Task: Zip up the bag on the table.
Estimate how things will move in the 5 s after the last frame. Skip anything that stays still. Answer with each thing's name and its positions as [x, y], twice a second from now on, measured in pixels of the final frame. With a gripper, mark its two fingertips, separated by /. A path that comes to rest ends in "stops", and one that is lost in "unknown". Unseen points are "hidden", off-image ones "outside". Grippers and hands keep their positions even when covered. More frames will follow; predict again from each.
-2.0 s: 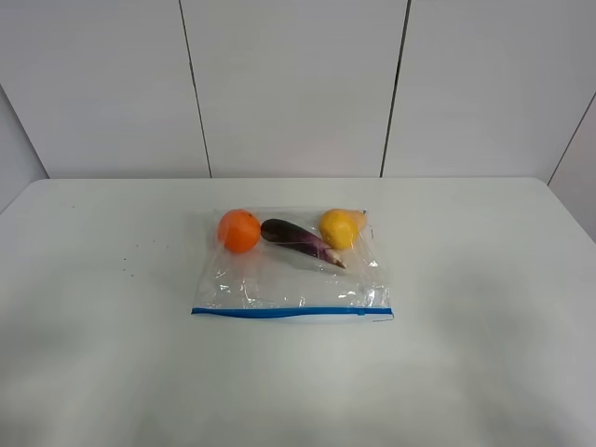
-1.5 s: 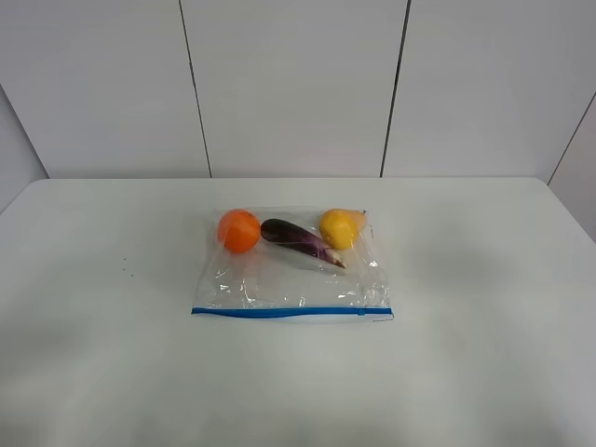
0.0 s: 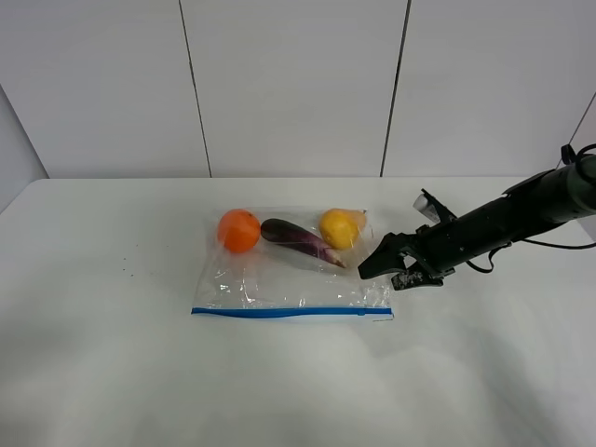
clear zip bag with blue zipper and produce inside: [292, 264] [292, 264] [288, 259] [285, 259] [282, 251] [279, 241] [277, 235] [277, 232] [279, 225] stops
left gripper: outside outside outside outside outside outside outside outside outside [160, 126]/[164, 189] [260, 158]/[261, 222]
right gripper: [360, 275]/[395, 287] [357, 285]/[386, 297] [365, 292]/[377, 299] [366, 294]/[370, 299] [361, 282]/[364, 287] [355, 267]/[358, 273] [353, 258]/[356, 264] [354, 254]/[357, 261] [354, 237]/[357, 243] stops

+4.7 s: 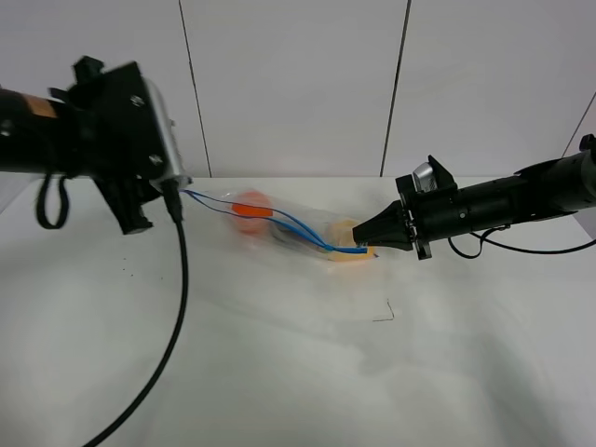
left gripper: [160, 126]/[164, 189] [316, 177]/[316, 241] [338, 214]/[332, 264] [338, 231]/[335, 252] [330, 237]/[329, 242] [316, 229]/[315, 234] [284, 215]/[283, 220] [242, 198]/[242, 204] [200, 181]/[200, 187] [182, 174]/[184, 186] [169, 169]/[173, 188]
right gripper: [354, 236]/[357, 242] [353, 231]/[355, 238] [353, 231]/[355, 237] [353, 230]/[355, 237] [352, 229]/[354, 235] [351, 226]/[353, 232] [351, 224]/[353, 230] [350, 223]/[352, 229] [349, 222]/[351, 228] [350, 225]/[352, 231] [352, 228]/[353, 235]

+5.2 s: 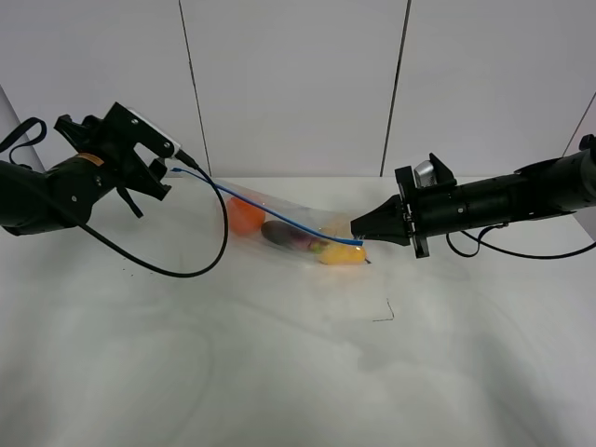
clear zip bag with blue zipper and produce inside: [281, 224] [281, 224] [281, 224] [281, 224] [281, 224] [281, 225] [281, 226] [280, 227] [277, 238] [271, 258] [266, 277]
left gripper: [165, 168]/[170, 188] [138, 173]/[122, 183] [120, 194]/[77, 200] [98, 219]/[43, 223] [59, 253]/[13, 256] outside outside outside outside outside outside
right gripper: [352, 229]/[354, 236] [352, 229]/[354, 236] [352, 229]/[354, 236] [352, 229]/[354, 236] [352, 229]/[354, 236] [352, 230]/[354, 236] [352, 231]/[354, 237] [352, 231]/[355, 238] [370, 227]/[384, 232] [403, 219]/[436, 222] [435, 211]/[488, 211]

